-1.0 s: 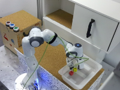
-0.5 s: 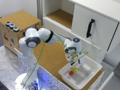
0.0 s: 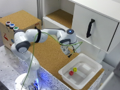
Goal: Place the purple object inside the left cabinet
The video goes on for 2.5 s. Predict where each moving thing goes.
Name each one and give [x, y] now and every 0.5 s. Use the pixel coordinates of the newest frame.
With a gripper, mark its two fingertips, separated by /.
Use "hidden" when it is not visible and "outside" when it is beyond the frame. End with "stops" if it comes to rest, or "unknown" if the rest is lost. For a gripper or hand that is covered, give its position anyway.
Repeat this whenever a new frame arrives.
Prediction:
purple object: [73, 50] [65, 43] [57, 38] hidden hidden hidden
gripper: [76, 50]/[75, 48] [67, 42]/[65, 41] [59, 36]/[57, 35] [52, 31]/[50, 29] [49, 26]/[48, 24] [54, 21]/[52, 20]

